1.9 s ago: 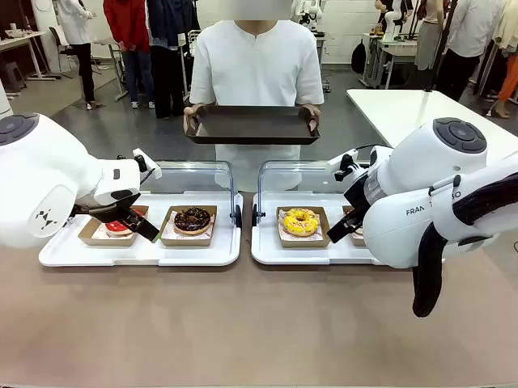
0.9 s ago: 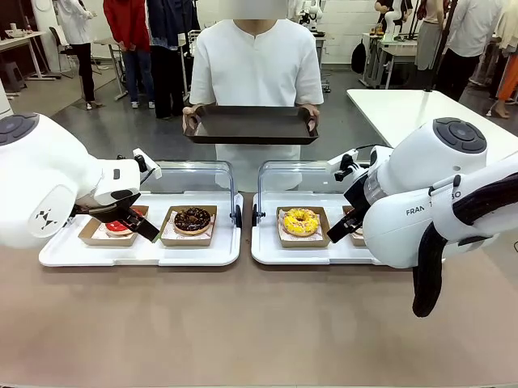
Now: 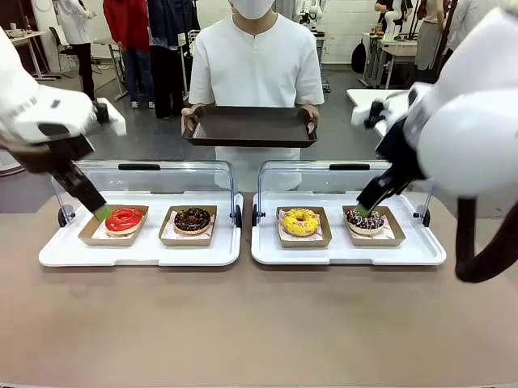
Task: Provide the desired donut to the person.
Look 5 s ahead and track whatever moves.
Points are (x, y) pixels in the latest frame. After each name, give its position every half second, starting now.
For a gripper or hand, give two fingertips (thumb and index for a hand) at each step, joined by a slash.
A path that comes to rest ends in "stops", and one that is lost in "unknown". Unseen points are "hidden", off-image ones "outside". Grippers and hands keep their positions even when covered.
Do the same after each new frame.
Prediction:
hand on the right: (309, 112)/(310, 131) (309, 112)/(310, 131) (308, 112)/(309, 130) (308, 112)/(310, 130) (308, 111)/(310, 129) (307, 108)/(311, 128) (303, 105)/(310, 127) (306, 106)/(313, 128) (321, 108)/(325, 133) (318, 97)/(329, 112) (300, 131)/(302, 153)
robot's left gripper: (109, 222)/(86, 198) (97, 185)/(72, 161) (97, 190)/(73, 167) (82, 162)/(80, 146) (44, 146)/(64, 131) (26, 148)/(43, 132) (8, 155)/(21, 136) outside/(10, 136) (1, 152)/(14, 132) stops
robot's right gripper: (390, 197)/(359, 216) (409, 159)/(374, 180) (408, 165)/(373, 186) (432, 128)/(423, 138) (476, 135)/(500, 144) (499, 148)/outside (516, 147)/outside (516, 136)/outside stops

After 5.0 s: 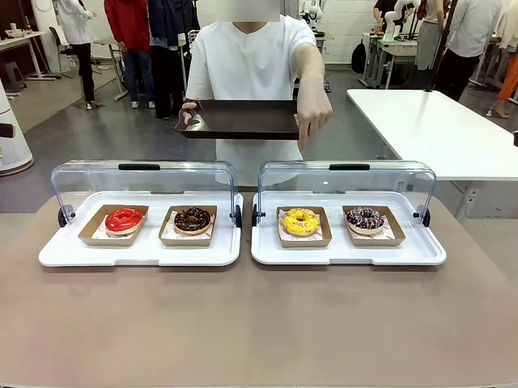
robot's right gripper: (516, 140)/outside (516, 140)/outside (516, 140)/outside (516, 140)/outside (516, 140)/outside (513, 141)/outside (421, 186)/(442, 204) (373, 212)/(389, 240) (367, 223)/(380, 252) stops

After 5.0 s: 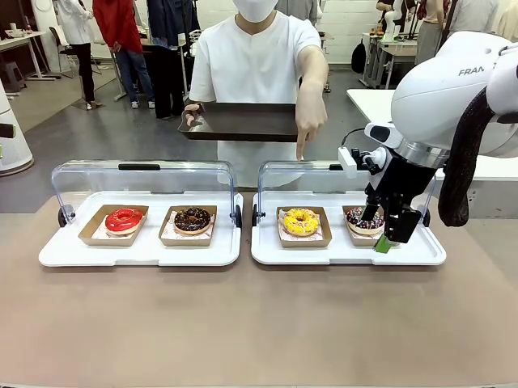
hand on the right: (299, 136)/(299, 160) (297, 136)/(298, 160) (297, 136)/(297, 158) (296, 135)/(295, 158) (297, 135)/(296, 158) (297, 136)/(298, 159) (298, 136)/(299, 159) (297, 136)/(298, 159) (298, 137)/(299, 160) (316, 112)/(308, 122) (312, 123)/(316, 143)
robot's right gripper: (366, 222)/(379, 252) (348, 217)/(355, 245) (328, 220)/(330, 247) (327, 219)/(328, 246) (324, 221)/(325, 247) (319, 223)/(320, 248) (320, 227)/(322, 251) (317, 230)/(320, 254) (317, 242)/(318, 248) stops

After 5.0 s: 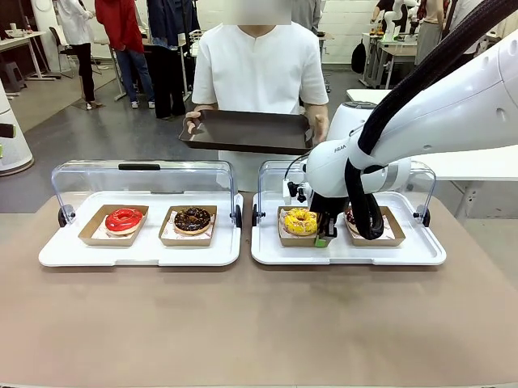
yellow donut in cardboard box: (303, 225) (304, 214) (305, 203) (303, 186) (297, 167) (296, 167) (296, 167) (295, 163) (287, 141) (277, 116) (283, 116)
hand on the left: (200, 115)/(190, 132) (199, 114)/(190, 131) (199, 112)/(189, 129) (197, 112)/(188, 128) (194, 114)/(184, 129) (188, 121)/(177, 137) (186, 124)/(175, 141) stops
robot's right gripper: (318, 245)/(318, 246) (319, 244)/(320, 244) (325, 224)/(325, 225) (321, 190)/(321, 191) (316, 174)/(316, 174) (316, 173)/(316, 174) (316, 173)/(316, 174) (316, 173)/(316, 174) (307, 143)/(307, 144) (296, 119)/(296, 119) (301, 117)/(301, 117)

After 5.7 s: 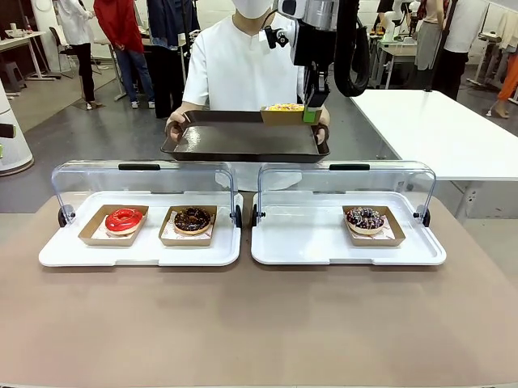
yellow donut in cardboard box: (291, 115) (289, 118) (289, 121) (289, 126) (291, 131) (290, 134) (289, 133) (287, 133) (288, 131) (293, 125) (294, 125)
dark serving tray with handles: (245, 137) (245, 136) (244, 135) (244, 135) (244, 135) (242, 135) (241, 135) (239, 135) (241, 133) (247, 128) (253, 128)
hand on the left: (184, 120)/(175, 139) (182, 120)/(174, 139) (182, 120)/(173, 138) (182, 120)/(173, 138) (181, 120)/(172, 138) (180, 120)/(172, 137) (179, 120)/(170, 137) (177, 121)/(168, 138) (178, 119)/(170, 136) (186, 114)/(179, 131) (199, 115)/(192, 131)
hand on the right: (314, 120)/(321, 141) (314, 120)/(319, 140) (313, 120)/(319, 140) (313, 120)/(319, 139) (312, 120)/(318, 139) (311, 119)/(316, 137) (309, 118)/(315, 136) (307, 116)/(313, 135) (308, 114)/(314, 132) (311, 111)/(316, 128) (311, 113)/(316, 128)
robot's right gripper: (307, 121)/(307, 122) (306, 123)/(306, 123) (306, 127)/(306, 128) (305, 132)/(305, 133) (306, 136)/(307, 140) (305, 129)/(309, 142) (305, 128)/(310, 142) (307, 128)/(313, 143) (330, 123)/(341, 139) (349, 150)/(360, 171) (348, 148)/(358, 168)

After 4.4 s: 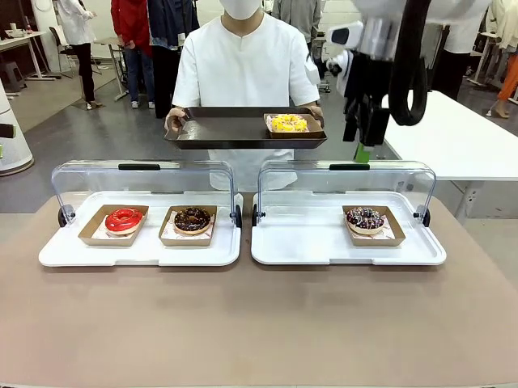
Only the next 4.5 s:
yellow donut in cardboard box: (292, 125) (294, 124) (295, 133) (295, 133) (296, 133) (296, 133) (297, 134) (297, 134) (299, 133) (301, 131)
dark serving tray with handles: (246, 128) (253, 127) (257, 133) (257, 133) (258, 133) (258, 134) (259, 135) (259, 135) (261, 132) (262, 130)
hand on the left: (184, 114)/(176, 131) (197, 114)/(191, 129) (203, 121)/(196, 136) (203, 122)/(196, 136) (204, 122)/(196, 136) (204, 122)/(197, 137) (205, 123)/(198, 137) (205, 123)/(198, 137) (195, 116)/(195, 134) (190, 107)/(187, 122)
hand on the right: (312, 111)/(316, 128) (311, 112)/(316, 127) (312, 120)/(316, 134) (312, 120)/(316, 134) (312, 120)/(316, 134) (313, 120)/(317, 134) (313, 121)/(318, 136) (313, 121)/(318, 136) (315, 120)/(320, 135) (317, 117)/(322, 133)
robot's right gripper: (348, 143)/(359, 163) (348, 149)/(359, 170) (348, 148)/(359, 168) (348, 148)/(359, 168) (368, 123)/(378, 139) (444, 104)/(463, 113) (485, 130)/(507, 142) (478, 145)/(505, 160) (481, 146)/(509, 161) (482, 146)/(509, 161)

